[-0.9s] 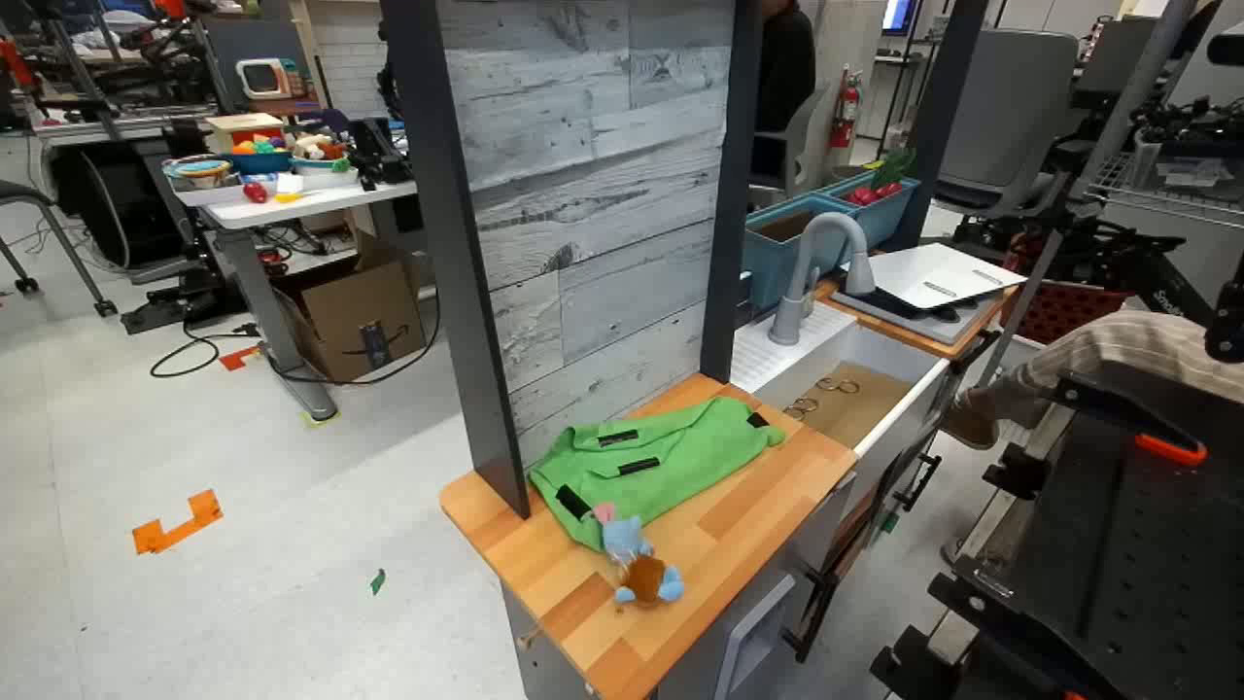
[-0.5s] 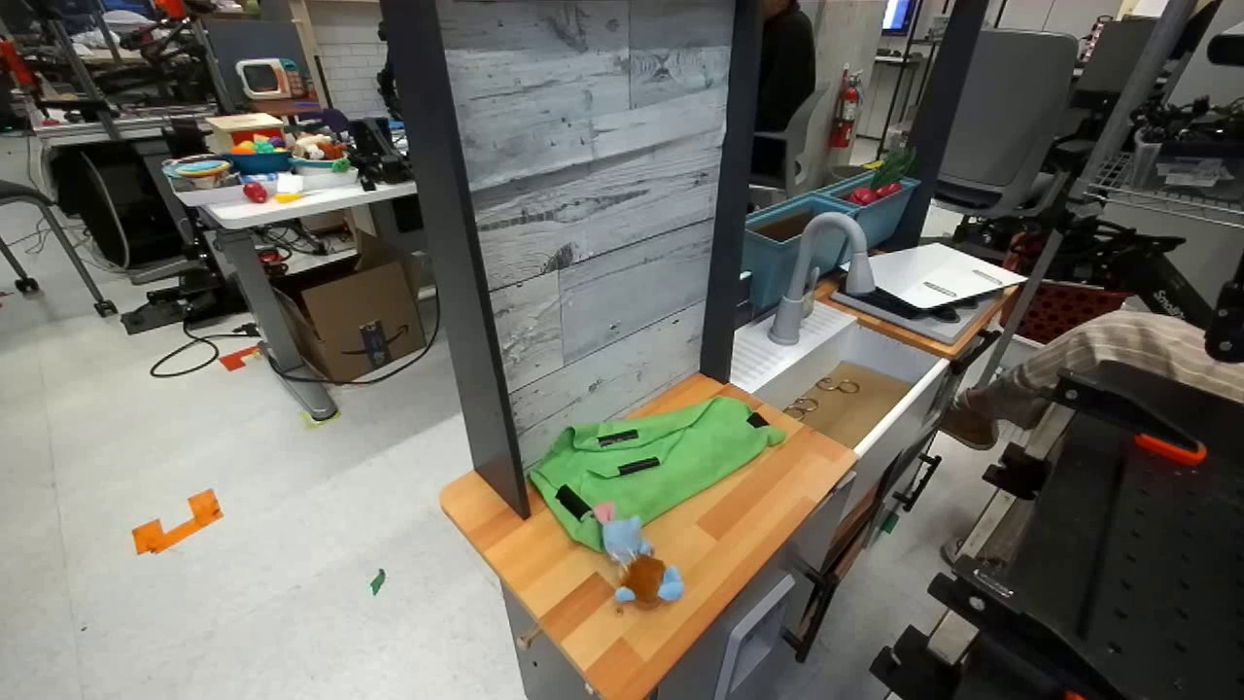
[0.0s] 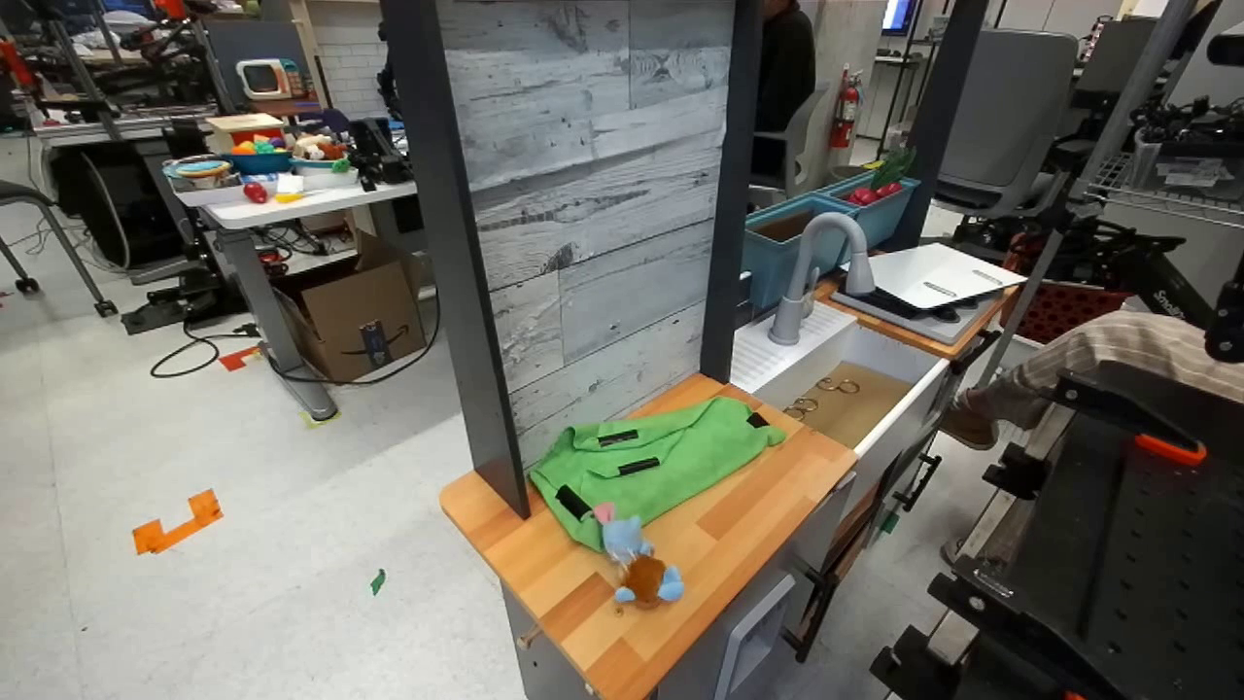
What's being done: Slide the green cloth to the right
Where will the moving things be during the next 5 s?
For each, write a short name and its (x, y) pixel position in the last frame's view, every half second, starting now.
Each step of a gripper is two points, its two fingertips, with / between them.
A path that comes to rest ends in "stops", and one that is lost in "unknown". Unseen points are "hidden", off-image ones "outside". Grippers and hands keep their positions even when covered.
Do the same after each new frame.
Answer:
green cloth: (647, 463) (647, 463) (647, 463) (647, 463) (647, 463) (647, 463) (647, 463) (647, 463) (647, 463) (667, 458) (690, 452)
gripper: outside (1037, 114)/(979, 128) (883, 254)/(810, 276) (866, 257)/(793, 278) (798, 272)/(720, 286) (746, 359)/(675, 382) (719, 399)/(651, 427) (705, 420)/(641, 450) (698, 454)/(636, 487) (705, 462)/(646, 497) (725, 463)/(669, 497)

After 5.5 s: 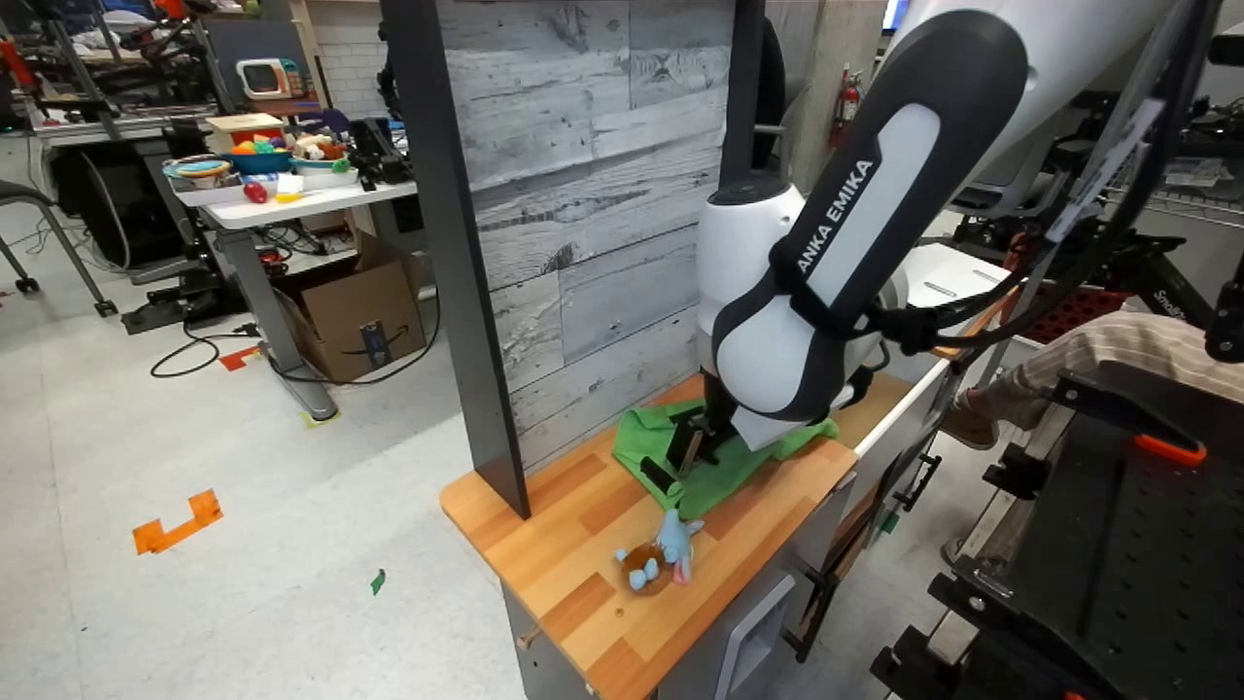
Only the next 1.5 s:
green cloth: (711, 447) (736, 450) (750, 456) (746, 451)
gripper: (761, 447)/(707, 478) (791, 447)/(737, 477) (809, 448)/(754, 478) (818, 409)/(758, 430)

